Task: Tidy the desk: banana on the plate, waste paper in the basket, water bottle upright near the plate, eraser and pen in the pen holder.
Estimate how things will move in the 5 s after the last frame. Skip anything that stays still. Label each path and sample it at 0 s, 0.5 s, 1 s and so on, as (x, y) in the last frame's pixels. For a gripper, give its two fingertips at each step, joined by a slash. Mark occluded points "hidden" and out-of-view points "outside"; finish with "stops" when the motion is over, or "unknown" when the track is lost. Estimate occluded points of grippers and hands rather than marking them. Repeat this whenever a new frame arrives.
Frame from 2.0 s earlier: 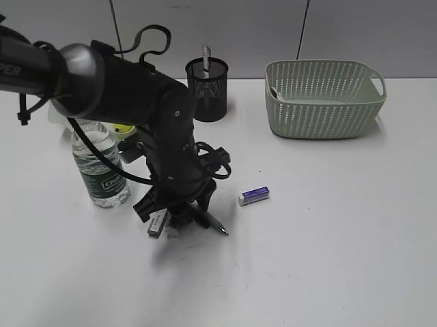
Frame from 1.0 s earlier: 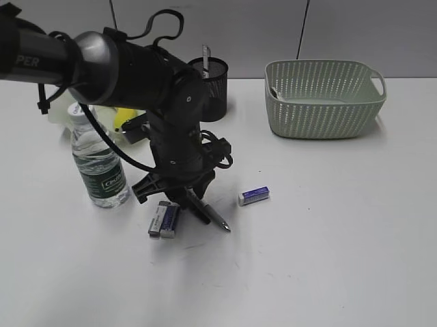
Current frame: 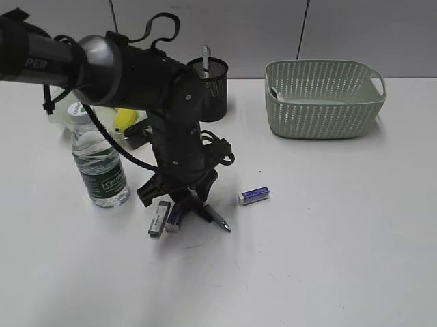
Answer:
black pen: (189, 198) (189, 198) (189, 198) (189, 198) (189, 198) (189, 198) (189, 198) (189, 198) (190, 196) (183, 199) (177, 202)
blue-grey ballpoint pen: (204, 204) (204, 204) (204, 204) (204, 204) (204, 204) (204, 204) (204, 204) (204, 204) (204, 203) (198, 206) (193, 209)
purple and white eraser: (177, 215) (168, 222) (170, 220) (171, 219) (174, 215) (175, 213) (175, 213) (175, 213) (178, 212) (174, 215) (168, 217)
robot's left gripper: (187, 209)/(199, 200) (181, 213)/(194, 205) (182, 209)/(195, 200) (182, 209)/(191, 204) (189, 200)/(193, 197) (194, 191)/(199, 187) (185, 200)/(191, 196) (191, 205)/(202, 198) (189, 206)/(201, 199) (189, 212)/(201, 205) (179, 200)/(192, 193)

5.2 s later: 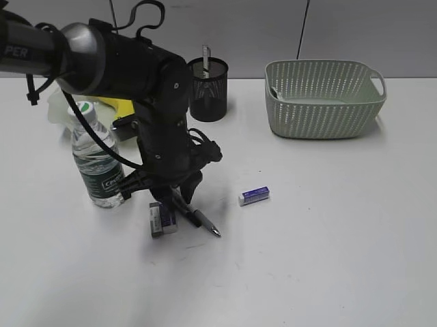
black pen: (177, 202) (178, 201) (188, 193) (188, 193) (188, 193) (189, 193) (189, 192) (189, 188) (189, 181) (199, 120) (219, 56)
blue-grey ballpoint pen: (193, 209) (195, 208) (202, 202) stops
robot's left gripper: (171, 206)/(185, 199) (178, 214)/(191, 207) (193, 207)/(206, 199) (187, 185)/(201, 179) (171, 175)/(184, 169) (168, 182)/(182, 176) (173, 184)/(186, 178) (180, 182)/(184, 180) (182, 175)/(186, 173) (192, 111)/(197, 108) (217, 37)/(221, 36)

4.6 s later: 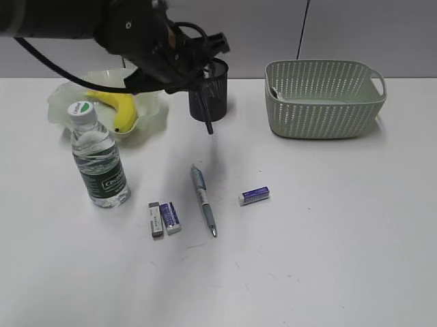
black pen: (202, 102) (217, 48) (197, 35) (207, 38) (206, 44) (204, 54) (203, 65) (202, 76) (201, 81) stops
robot's left gripper: (195, 87)/(199, 85) (216, 35)/(221, 35) (195, 21)/(198, 20) (208, 30)/(211, 30) (210, 41)/(213, 41) (198, 12)/(217, 12) outside outside outside outside outside
robot's right gripper: outside outside outside outside outside outside outside outside outside outside (427, 145)/outside

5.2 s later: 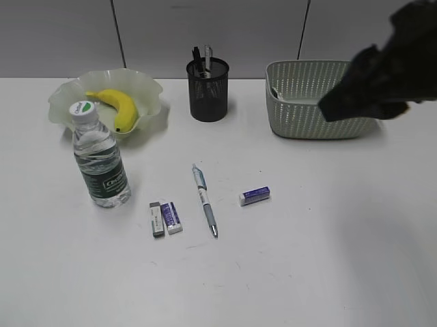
blue-grey ballpoint pen: (204, 200) (204, 200) (204, 200) (203, 192) (201, 173) (204, 119) (206, 64) (196, 32) (177, 14) (184, 6) (198, 21)
robot's right gripper: (329, 105)/(349, 95) (207, 139)/(233, 127) (188, 173)/(213, 162) (196, 200)/(215, 191) (191, 167)/(197, 164) (187, 12)/(194, 11) (203, 20)/(209, 18) (200, 22)/(206, 21) outside outside (193, 4)/(200, 3)

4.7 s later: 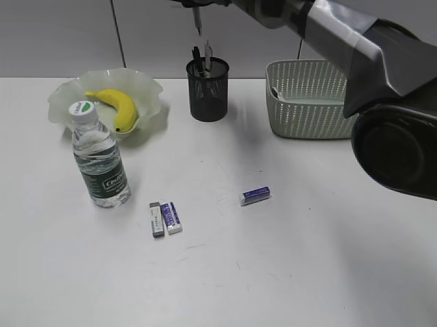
blue-grey ballpoint pen: (195, 5) (200, 33) (204, 49) (205, 59) (206, 68) (207, 77) stops
robot's right gripper: outside (194, 8)/(201, 7) (199, 21)/(205, 21) (201, 29)/(208, 28) (203, 38)/(224, 35) (203, 48)/(224, 42) outside outside outside outside outside

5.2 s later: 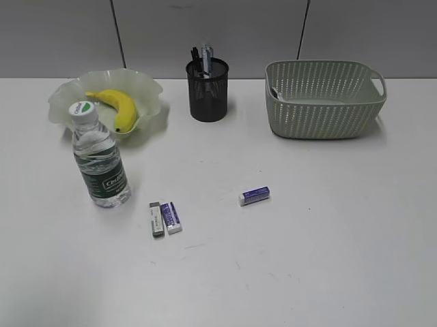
purple and white eraser: (170, 217) (170, 217) (170, 217) (170, 217) (170, 217) (170, 218) (171, 218) (173, 218) (175, 218) (178, 217) (182, 212)
robot's left gripper: outside (117, 174)/(136, 175) (168, 181)/(192, 181) (175, 191)/(200, 190) (153, 212)/(181, 217) (147, 209)/(175, 214) (166, 220)/(193, 222) (197, 223)/(223, 224) (169, 229)/(196, 233) (179, 218)/(205, 220) (188, 201)/(214, 203)

